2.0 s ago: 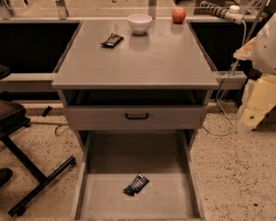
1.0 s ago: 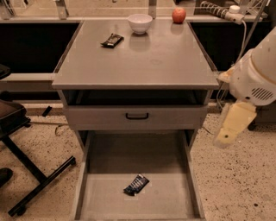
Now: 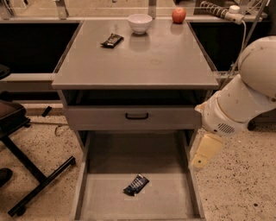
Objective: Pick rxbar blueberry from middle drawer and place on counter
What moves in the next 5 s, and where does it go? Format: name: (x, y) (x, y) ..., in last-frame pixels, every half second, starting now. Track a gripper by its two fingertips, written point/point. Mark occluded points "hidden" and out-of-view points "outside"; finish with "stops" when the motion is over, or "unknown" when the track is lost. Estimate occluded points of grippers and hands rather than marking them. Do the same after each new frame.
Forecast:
robot gripper with yellow fingers: (194, 168)/(196, 108) (182, 168)/(189, 113) (169, 168)/(182, 117) (161, 172)/(176, 126) (157, 176)/(172, 131) (153, 180)/(167, 135) (146, 187)/(158, 144) (145, 193)/(157, 151) (145, 194)/(157, 154) (144, 193)/(157, 157) (144, 195)/(158, 161)

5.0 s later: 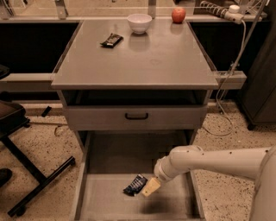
blue rxbar blueberry: (136, 185) (136, 185) (136, 185) (136, 185) (136, 185) (136, 185) (136, 185) (137, 186) (137, 186) (137, 181) (136, 170)
robot gripper with yellow fingers: (144, 195)/(158, 161) (141, 203)/(154, 168) (136, 208)/(151, 171) (131, 209)/(145, 174) (127, 208)/(141, 175) (124, 207)/(138, 175) (125, 204)/(135, 177) (127, 196)/(133, 185) (129, 192)/(132, 186) (128, 186)/(131, 180) (126, 174)/(131, 165)

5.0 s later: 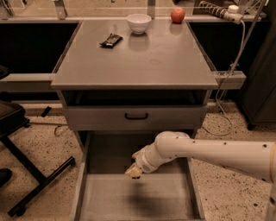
blue rxbar blueberry: (136, 170) (138, 172) (137, 162) (138, 147) (140, 132) (142, 121) (141, 114) (135, 85) (126, 57) (125, 54) (130, 54)
robot gripper with yellow fingers: (126, 174)/(131, 165) (128, 176)/(132, 168) (127, 166)/(131, 157) (127, 151)/(131, 142) (129, 137)/(133, 127) (130, 125)/(134, 115) (129, 117)/(134, 108) (122, 90)/(127, 80) (113, 61)/(118, 51) (112, 59)/(117, 49) (117, 58)/(122, 48)

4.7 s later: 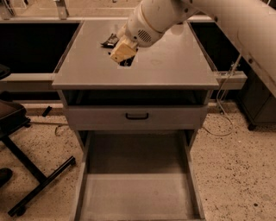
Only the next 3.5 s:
blue rxbar blueberry: (125, 54) (132, 54) (140, 54) (145, 56) (142, 66) (139, 68) (136, 71) (135, 73)
robot gripper with yellow fingers: (112, 58)/(117, 48) (120, 58)/(125, 48) (128, 57)/(133, 48) (133, 60)/(138, 51) (131, 68)/(136, 59) (128, 70)/(133, 61) (126, 73)/(133, 60) (124, 76)/(133, 56)

